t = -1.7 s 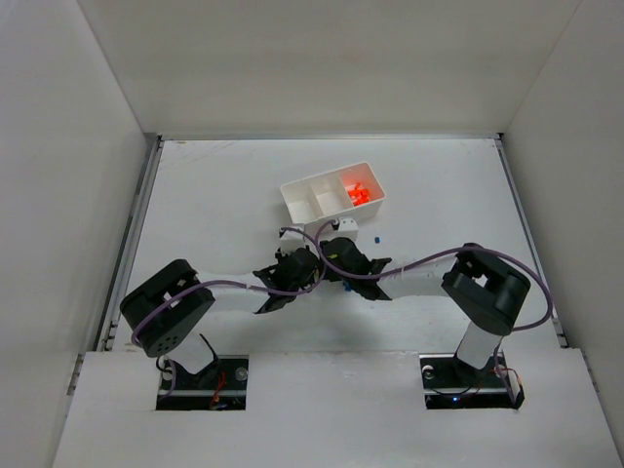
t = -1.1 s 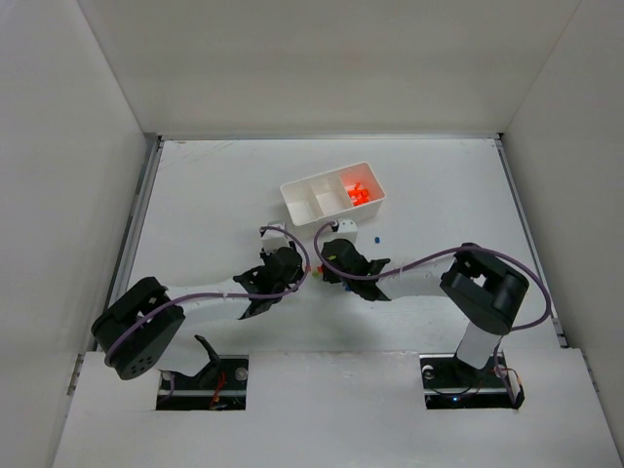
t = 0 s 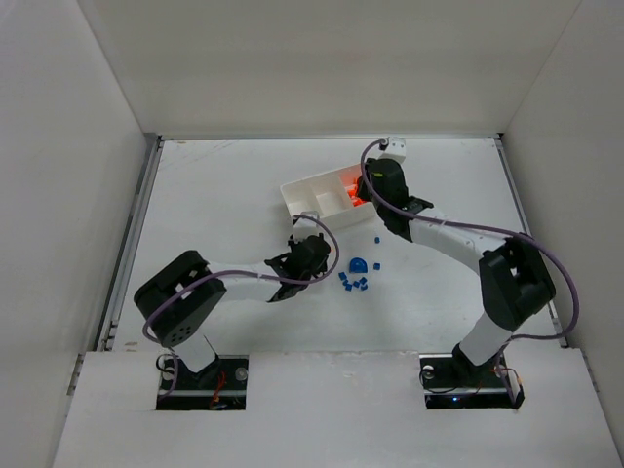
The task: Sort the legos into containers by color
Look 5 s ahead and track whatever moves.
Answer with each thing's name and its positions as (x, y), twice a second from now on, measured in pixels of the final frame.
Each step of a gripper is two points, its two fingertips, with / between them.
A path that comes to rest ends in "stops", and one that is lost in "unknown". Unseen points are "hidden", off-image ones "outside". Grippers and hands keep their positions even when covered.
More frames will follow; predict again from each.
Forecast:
small orange lego brick: hidden hidden hidden hidden (308, 268) (308, 268) (308, 268) hidden hidden hidden (309, 241)
robot's left gripper: (312, 254)/(322, 254) (317, 249)/(331, 250) (322, 247)/(331, 248) (338, 233)/(344, 233) (355, 185)/(367, 184) (315, 214)/(327, 214) (275, 238)/(286, 236) (268, 241)/(279, 239) (267, 240)/(278, 237) (256, 242)/(269, 238) (264, 246)/(276, 243)
robot's right gripper: (361, 180)/(365, 180) (358, 180)/(368, 180) (382, 200)/(392, 202) (396, 227)/(405, 229) (397, 234)/(405, 236) (347, 253)/(351, 253) (311, 267)/(320, 264) (305, 267)/(314, 264) (307, 268)/(314, 266) (312, 266)/(315, 265) (344, 215)/(346, 215)

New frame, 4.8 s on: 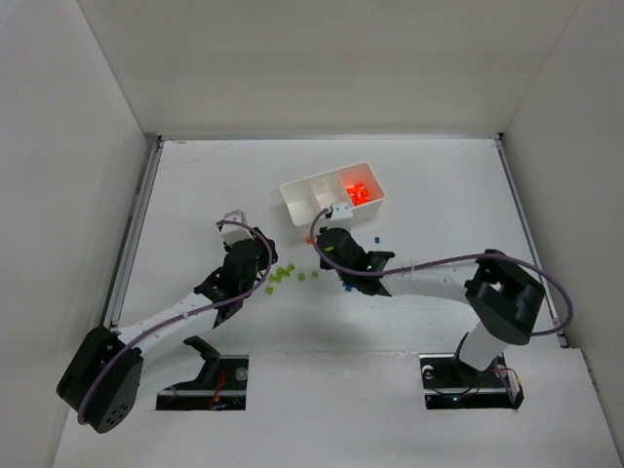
robot's left gripper: (259, 245)/(272, 241) (263, 244)/(275, 240) (259, 244)/(271, 240) (260, 242)/(272, 238) (258, 242)/(270, 238) (257, 241)/(269, 237) (298, 253)/(305, 252) (310, 246)/(319, 245) (307, 244)/(317, 242) stops
robot's right gripper: (322, 247)/(323, 247) (324, 236)/(331, 235) (307, 247)/(317, 244) (309, 242)/(317, 241) (306, 240)/(312, 239) (309, 240)/(309, 239) (330, 232)/(338, 231) (364, 248)/(374, 248) (375, 247)/(384, 248) stops

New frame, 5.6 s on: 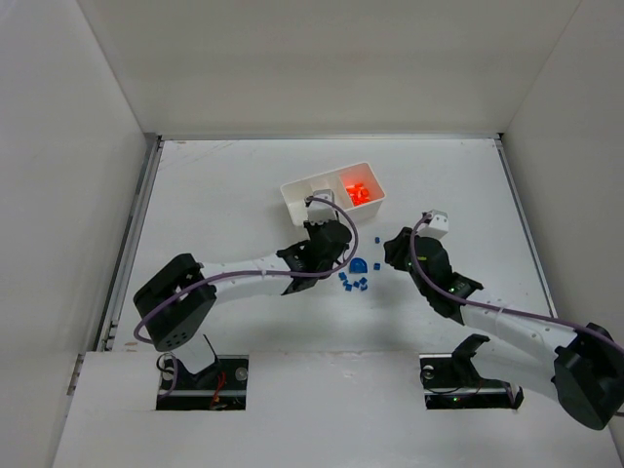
robot's left gripper: (333, 227)/(340, 226) (315, 251)/(326, 251) (316, 247)/(326, 247) (315, 246)/(324, 246) (317, 246)/(323, 246) (331, 232)/(338, 232) (322, 257)/(334, 258) (321, 256)/(333, 259) stops

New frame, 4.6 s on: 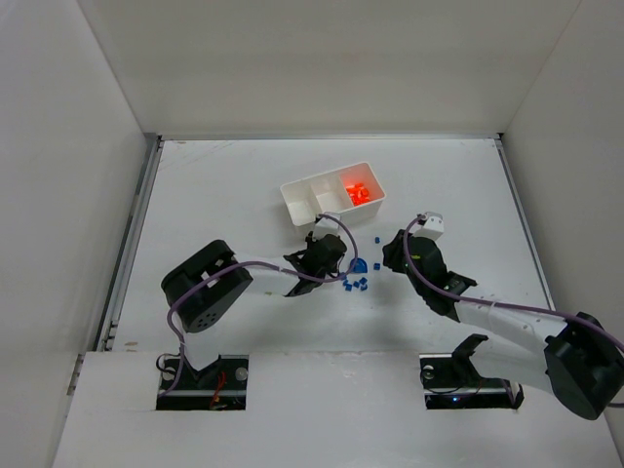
white three-compartment tray: (332, 196) (332, 196) (332, 196) (332, 196) (332, 196) (332, 196) (320, 200) (312, 203) stops
irregular orange lego piece: (355, 192) (355, 192) (355, 192) hidden hidden (355, 192) (343, 196) (336, 199) stops
small orange lego brick: hidden hidden hidden hidden hidden (364, 193) (352, 197) (347, 201) stops
robot's left gripper: (323, 254)/(332, 256) (323, 257)/(329, 258) (324, 248)/(330, 249) (352, 188)/(358, 188) (345, 197)/(358, 198) (312, 228)/(319, 227) (292, 231)/(300, 230) (285, 231)/(294, 229) (296, 257)/(306, 257) (297, 261)/(309, 261) (285, 247)/(300, 246)
robot's right gripper: (384, 247)/(394, 249) (385, 245)/(394, 247) (385, 244)/(395, 246) (386, 243)/(395, 245) (385, 239)/(397, 242) (377, 198)/(390, 203) (365, 202)/(369, 203) (363, 214)/(377, 217) (354, 279)/(370, 277) (348, 275)/(370, 273) (350, 267)/(365, 267)

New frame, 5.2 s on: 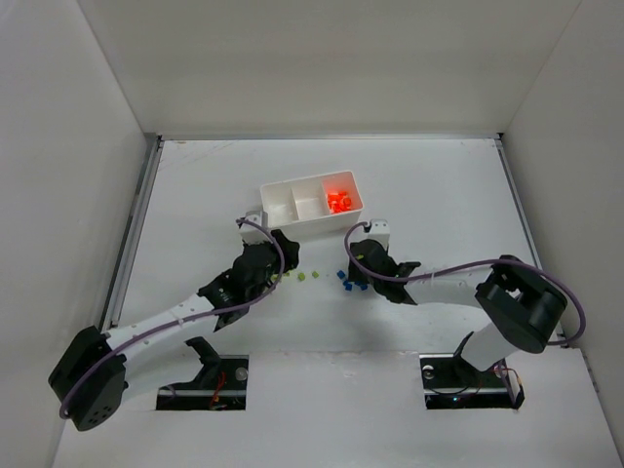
small green lego brick: hidden (269, 291) (269, 291) hidden hidden hidden hidden hidden hidden (324, 214) hidden
robot's left gripper: (282, 245)/(297, 243) (262, 253)/(275, 250) (249, 278)/(262, 275) (257, 290)/(270, 289) (259, 291)/(272, 290) (269, 281)/(275, 281) (311, 208)/(317, 207) (310, 200)/(323, 199) (306, 232)/(320, 232) (274, 257)/(287, 256) (256, 278)/(268, 275)
robot's right gripper: (351, 267)/(366, 266) (331, 238)/(347, 237) (277, 209)/(291, 207) (273, 212)/(291, 209) (312, 223)/(323, 221) (343, 243)/(356, 242) (378, 265)/(384, 265) (376, 267)/(391, 269) (373, 262)/(383, 263) (377, 261)/(379, 262) (329, 217)/(333, 217)

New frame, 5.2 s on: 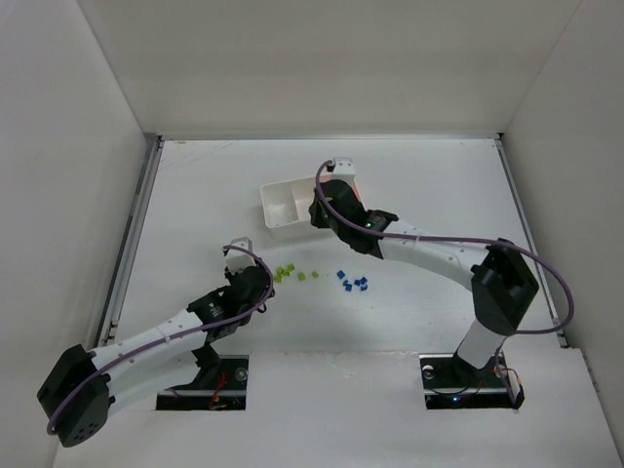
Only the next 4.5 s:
robot's left gripper: (256, 279)/(268, 277) (258, 285)/(270, 283) (262, 284)/(274, 282) (266, 277)/(273, 277) (274, 266)/(281, 266) (306, 211)/(313, 211) (310, 206)/(323, 206) (293, 223)/(308, 223) (279, 249)/(293, 248) (255, 265)/(268, 262)
robot's right gripper: (313, 208)/(316, 208) (280, 213)/(289, 212) (283, 207)/(296, 205) (307, 229)/(319, 227) (353, 242)/(365, 242) (373, 254)/(383, 255) (380, 251)/(391, 253) (373, 240)/(381, 242) (379, 238)/(380, 238) (330, 231)/(331, 231)

